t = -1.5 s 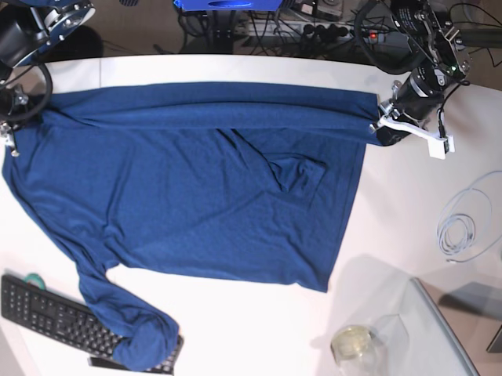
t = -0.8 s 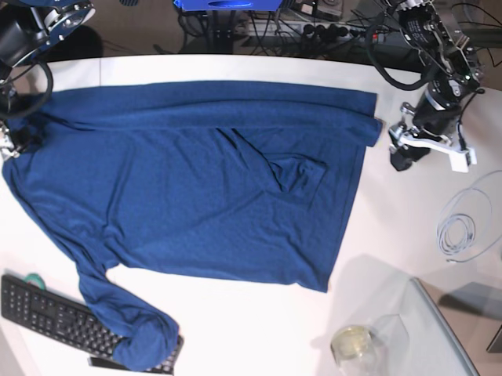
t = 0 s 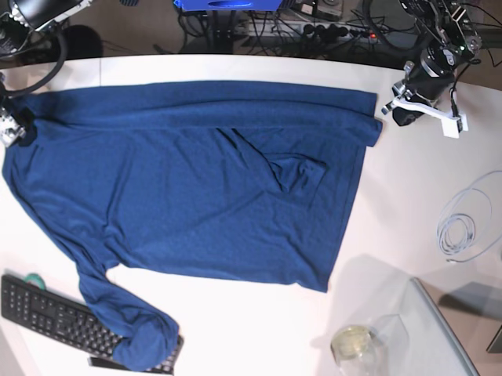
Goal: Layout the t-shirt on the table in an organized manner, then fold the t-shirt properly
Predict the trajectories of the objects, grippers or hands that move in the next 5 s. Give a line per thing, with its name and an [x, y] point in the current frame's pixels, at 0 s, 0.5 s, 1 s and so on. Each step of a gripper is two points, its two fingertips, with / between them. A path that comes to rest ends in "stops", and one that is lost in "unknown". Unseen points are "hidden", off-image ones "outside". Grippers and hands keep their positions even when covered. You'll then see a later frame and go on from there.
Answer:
robot's left gripper: [398, 121]/[398, 121] [383, 104]/[383, 104] [384, 83]/[366, 93] [378, 99]/[358, 112] [369, 99]/[364, 102] [366, 100]/[366, 100] [368, 98]/[367, 99] [368, 98]/[367, 99] [368, 99]/[367, 99] [388, 128]/[387, 129] [391, 101]/[390, 101]
robot's right gripper: [23, 145]/[4, 119] [13, 131]/[12, 130] [20, 118]/[16, 112] [25, 122]/[15, 109] [25, 122]/[15, 109] [49, 112]/[35, 88] [43, 118]/[33, 93] [33, 132]/[27, 107] [39, 115]/[39, 113] [19, 133]/[18, 131] [29, 109]/[28, 107]

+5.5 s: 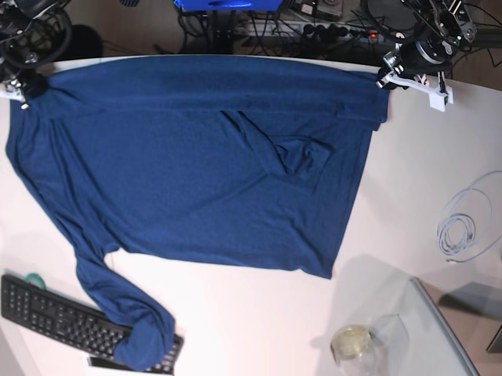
robot's left gripper: [384, 84]/[383, 85] [383, 77]/[382, 78] [397, 87]/[388, 93] [443, 86]/[433, 97] [470, 99]/[456, 105] [469, 91]/[454, 97] [468, 92]/[454, 98] [462, 85]/[449, 92] stops
robot's right gripper: [35, 94]/[34, 92] [35, 94]/[34, 91] [13, 102]/[9, 83] outside [18, 207]/outside [43, 226]/[18, 213] [40, 212]/[19, 205] [38, 202]/[22, 196] [21, 201]/[18, 199] [28, 205]/[10, 196] [31, 198]/[21, 193]

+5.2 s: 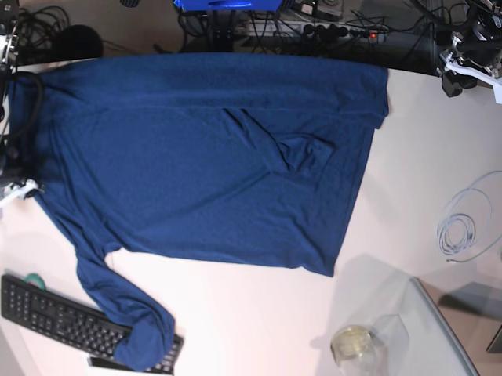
robot's left gripper: [461, 86]/[448, 92] [461, 85]/[448, 92] [461, 85]/[448, 92] [461, 85]/[447, 92] [451, 83]/[437, 89] [452, 81]/[438, 87] [452, 80]/[438, 86] [453, 82]/[438, 88] [452, 81]/[438, 86] [445, 72]/[431, 78] [442, 97]/[426, 100]
robot's right gripper: [31, 198]/[21, 193] [24, 190]/[23, 189] [30, 192]/[18, 188] [28, 192]/[16, 187] outside [23, 196]/[22, 195] [0, 184]/outside [12, 201]/[11, 200] [16, 193]/[15, 193] [7, 183]/[6, 183] outside

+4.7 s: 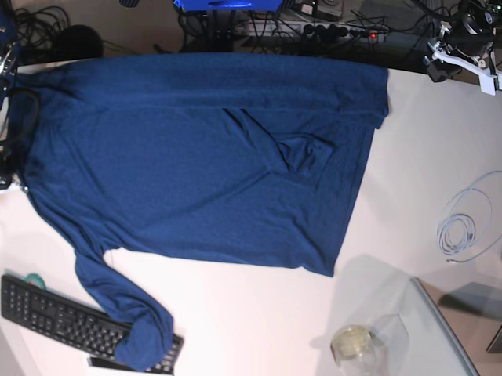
blue t-shirt: [188, 167] [188, 167] [188, 167] [189, 167] [190, 167] [191, 168] [193, 167] [195, 166] [198, 165] stops
robot's left gripper: [447, 72]/[433, 77] [400, 141]/[382, 139] [345, 160]/[345, 160] [348, 157]/[347, 157] [346, 149]/[346, 149] [354, 150]/[354, 150] [358, 146]/[358, 146] [365, 148]/[365, 148] [367, 144]/[366, 144] [376, 154]/[375, 154] [395, 150]/[395, 150]
robot's right gripper: [8, 182]/[6, 182] [16, 203]/outside [34, 208]/[21, 203] [33, 211]/[14, 204] [31, 199]/[18, 194] [19, 197]/[19, 197] [19, 199]/[19, 199] [19, 203]/[19, 202] [29, 188]/[28, 188] [51, 169]/[41, 166] [53, 221]/[36, 213]

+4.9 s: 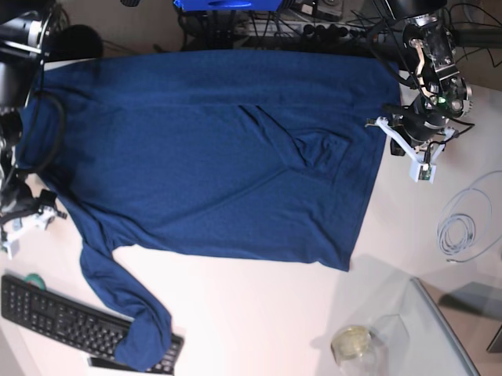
robot's left gripper: [395, 150]/[395, 150] [409, 138]/[409, 138] [406, 134]/[406, 134] [406, 134]/[405, 134] [405, 133]/[405, 133] [406, 133]/[406, 133] [406, 134]/[406, 134] [406, 133]/[406, 133] [406, 132]/[406, 132] [406, 132]/[406, 132] [406, 137]/[406, 137]
robot's right gripper: [50, 220]/[33, 213] [58, 213]/[43, 204] [64, 203]/[48, 196] [67, 199]/[62, 197] [61, 203]/[60, 203] [55, 217]/[54, 217] [54, 221]/[52, 221] [61, 225]/[44, 218] [59, 217]/[51, 213] [51, 216]/[50, 216] [39, 229]/[38, 229]

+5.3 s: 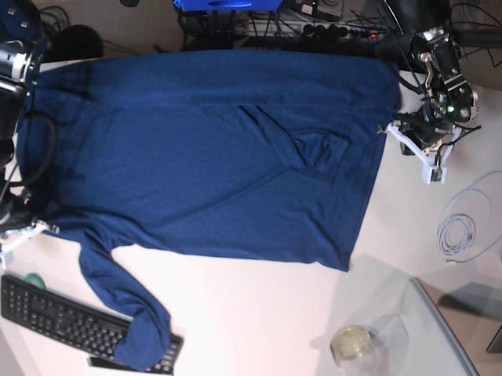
blue t-shirt: [198, 164] [198, 164] [198, 164] [198, 164] [199, 160] [199, 152] [198, 147] stops
robot's left gripper: [404, 151]/[404, 151] [402, 196]/[370, 202] [380, 203]/[349, 205] [358, 205]/[357, 205] [376, 192]/[375, 192] [387, 177]/[386, 177] [422, 189]/[397, 190] [393, 211]/[368, 212] [390, 208]/[365, 208] [371, 215]/[347, 217] [372, 212]/[351, 217]
robot's right gripper: [37, 232]/[36, 232] [37, 232]/[37, 232] [38, 229]/[37, 229] [37, 225]/[37, 225] [38, 222]/[38, 222] [39, 222]/[38, 222] [40, 222]/[39, 222] stops

